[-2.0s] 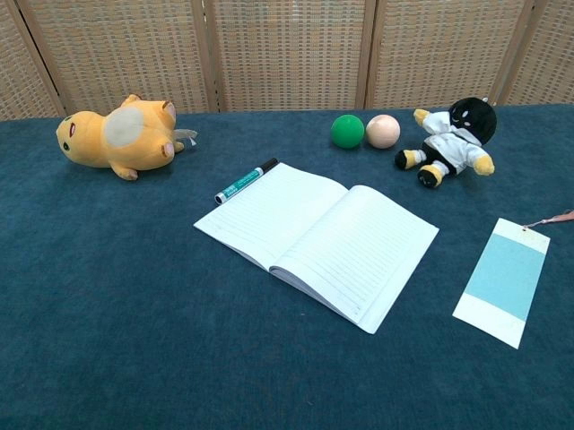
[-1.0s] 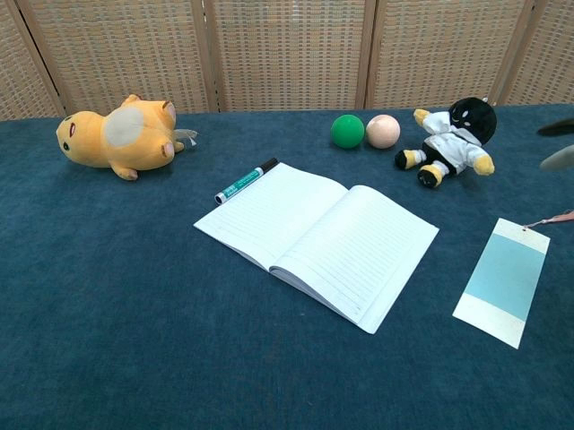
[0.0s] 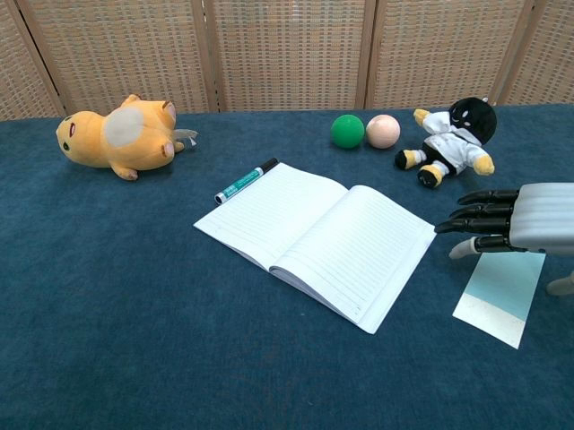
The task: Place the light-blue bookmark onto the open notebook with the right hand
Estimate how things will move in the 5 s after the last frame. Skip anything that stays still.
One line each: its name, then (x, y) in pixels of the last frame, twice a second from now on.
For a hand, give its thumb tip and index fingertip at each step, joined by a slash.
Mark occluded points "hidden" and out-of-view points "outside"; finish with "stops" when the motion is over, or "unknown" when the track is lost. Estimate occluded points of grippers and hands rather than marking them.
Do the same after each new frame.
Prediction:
light-blue bookmark with tassel: (504, 280) (504, 280) (504, 280) (511, 285) (509, 274) (486, 227) (414, 156) (300, 145) (257, 193) (265, 201) (281, 212)
five-fingered robot hand: (548, 289)/(451, 256) (546, 288)/(462, 262) (546, 288)/(466, 267) (546, 291)/(477, 273) (541, 281)/(478, 262) (515, 244)/(456, 221) (439, 178)/(384, 152) (327, 153)/(274, 138) (287, 193)/(236, 185) (292, 202)/(245, 191) (309, 214)/(262, 203)

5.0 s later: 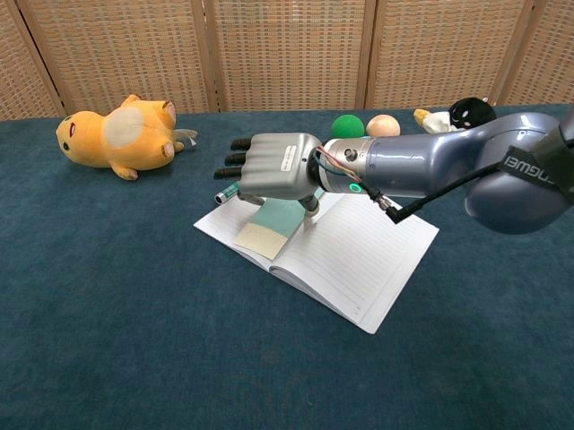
light-blue bookmark with tassel: (281, 212) (281, 208) (281, 208) (280, 208) (281, 210) (286, 215) (297, 216) stops
five-fingered robot hand: (309, 214)/(262, 203) (296, 206)/(222, 191) (276, 179)/(232, 178) (310, 186)/(273, 189) (318, 199)/(283, 202) (321, 205)/(288, 208) (335, 207)/(303, 208) (338, 210)/(306, 209) (333, 213)/(301, 210) (333, 213)/(300, 211) (319, 200)/(287, 196)

